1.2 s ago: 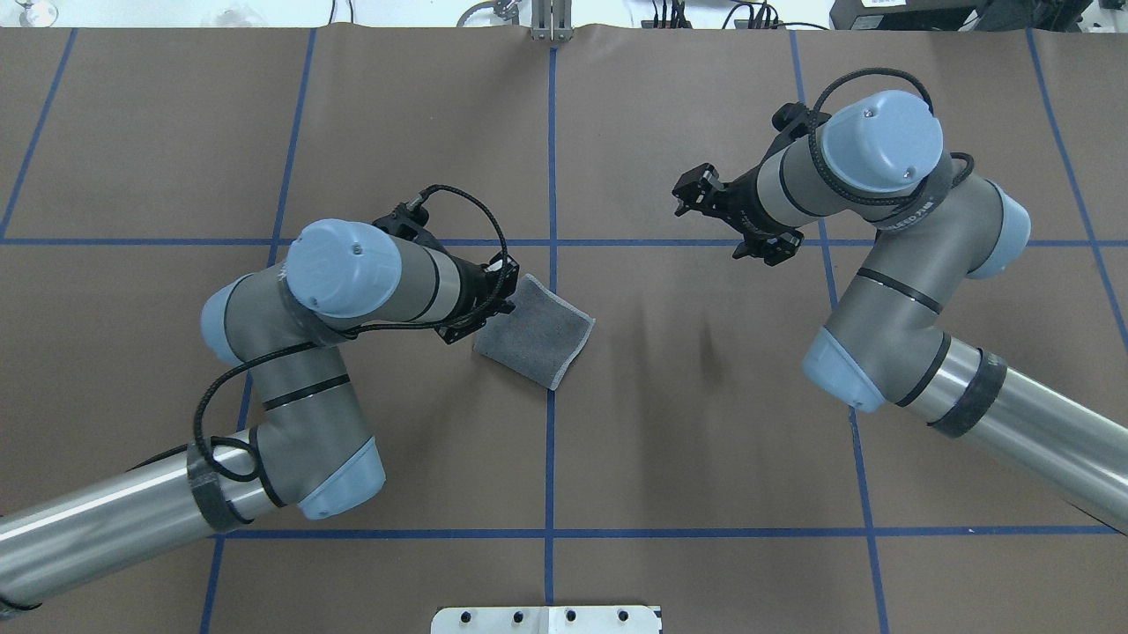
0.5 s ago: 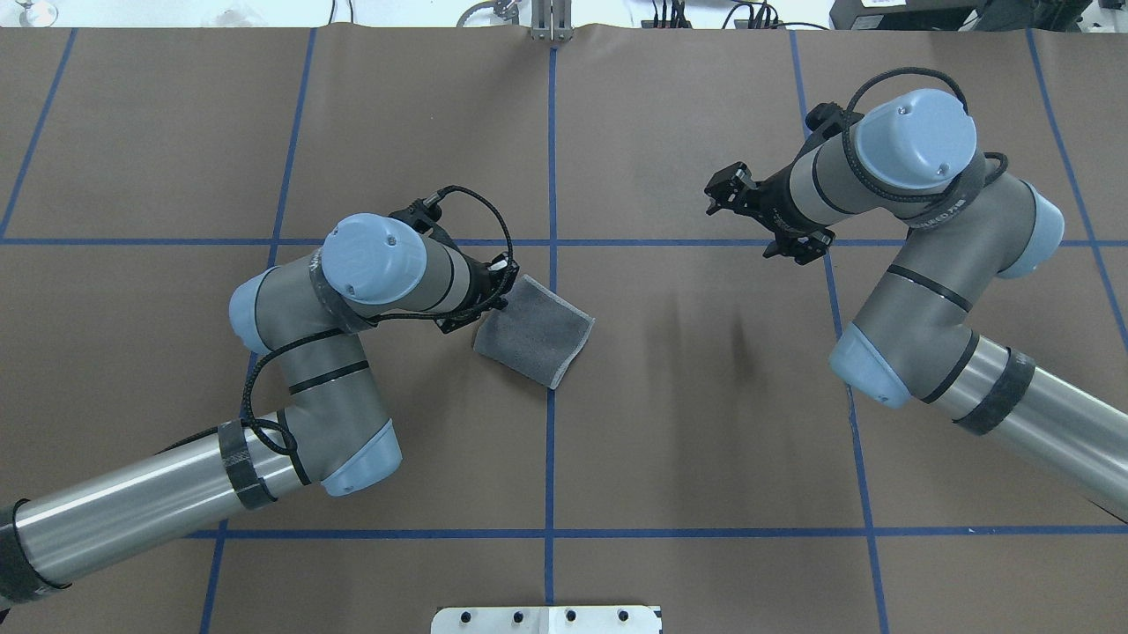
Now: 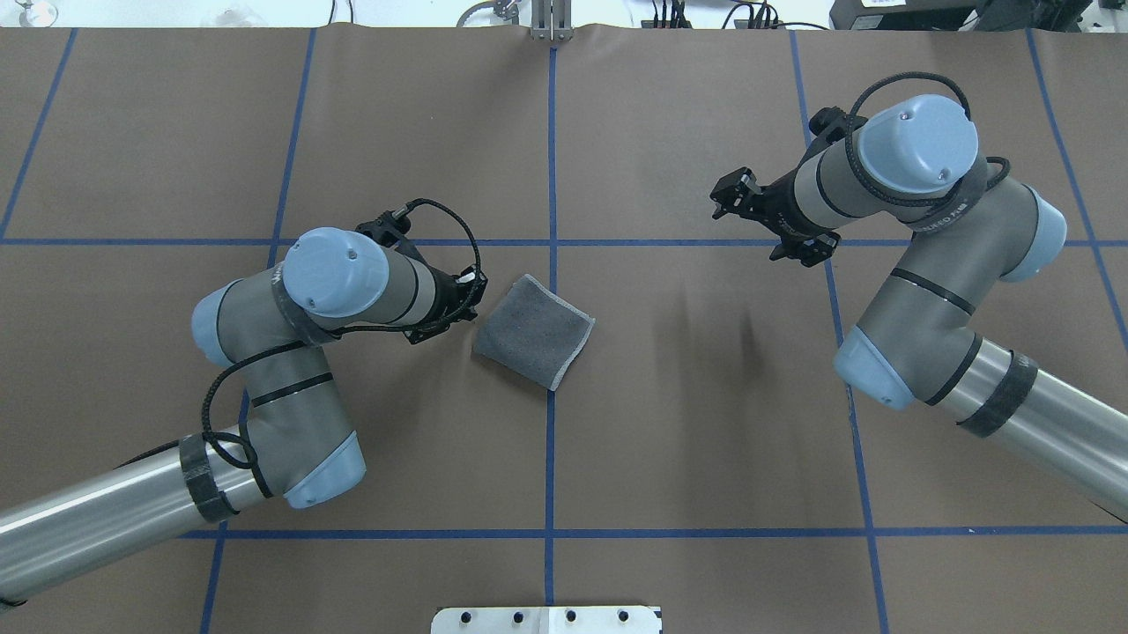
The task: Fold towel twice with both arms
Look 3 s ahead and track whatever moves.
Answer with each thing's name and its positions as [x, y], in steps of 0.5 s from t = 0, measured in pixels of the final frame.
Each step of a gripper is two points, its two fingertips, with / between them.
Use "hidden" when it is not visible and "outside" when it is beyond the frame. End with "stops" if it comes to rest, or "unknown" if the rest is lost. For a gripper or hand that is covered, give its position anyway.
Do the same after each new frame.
robot's left gripper: [456, 318]/[457, 318] [387, 278]/[391, 273] [190, 282]/[241, 250] outside/[20, 307] outside outside outside
robot's right gripper: [722, 215]/[775, 252] [744, 191]/[797, 230] [851, 203]/[911, 232] [1056, 237]/[1123, 246] outside outside outside

